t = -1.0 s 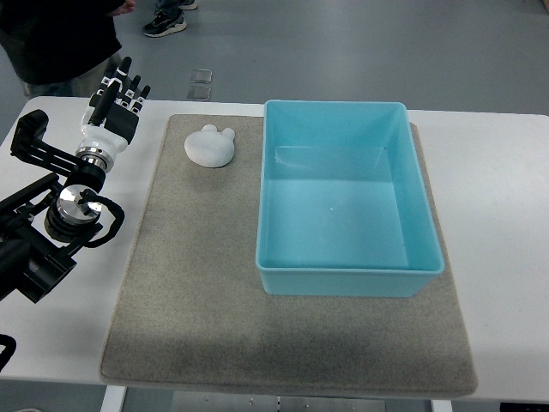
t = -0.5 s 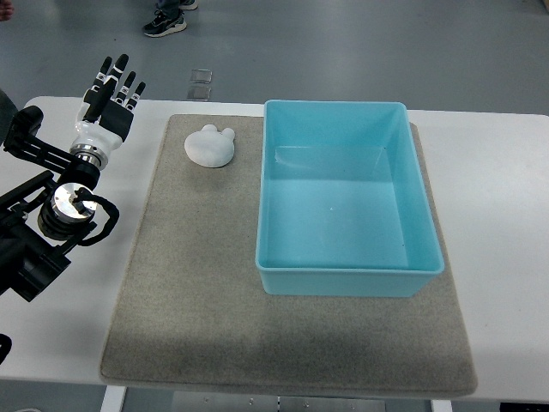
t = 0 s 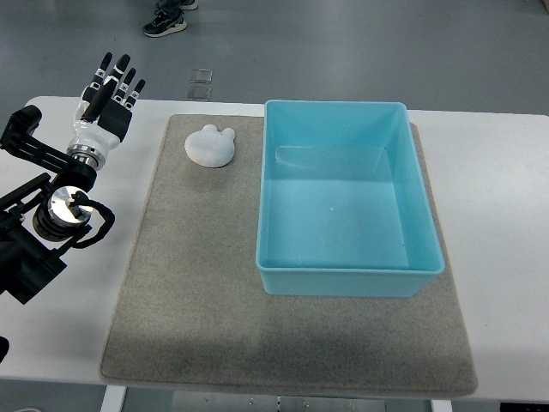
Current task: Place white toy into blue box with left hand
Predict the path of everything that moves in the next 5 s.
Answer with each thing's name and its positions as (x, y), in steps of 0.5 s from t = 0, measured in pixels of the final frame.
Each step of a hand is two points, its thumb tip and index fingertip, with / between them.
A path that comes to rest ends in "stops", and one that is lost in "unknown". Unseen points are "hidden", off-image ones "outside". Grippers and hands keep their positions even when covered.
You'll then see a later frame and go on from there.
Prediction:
white plush bunny toy: (209, 147) (209, 147) (209, 147) (209, 147) (209, 147) (209, 147) (209, 147) (207, 147) (205, 133) (242, 53) (320, 154)
left robot hand: (127, 56)/(110, 53) (131, 51)/(116, 42) (143, 45)/(121, 23) (198, 125)/(190, 56) (190, 145)/(202, 72) (191, 164)/(211, 99) (202, 173)/(223, 118) (202, 169)/(219, 134) (203, 148)/(213, 118) (238, 72)/(248, 33) (304, 168)/(335, 139)

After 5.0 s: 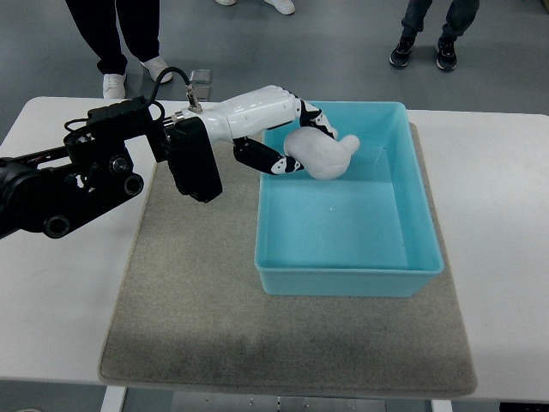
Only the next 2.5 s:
white plush bunny toy: (320, 153) (327, 198) (311, 226) (329, 224) stops
left robot hand: (304, 167)/(335, 137) (308, 211)/(342, 186) (303, 226)/(358, 159) (296, 111)/(303, 14) (197, 38)/(166, 2) (138, 44)/(110, 30)

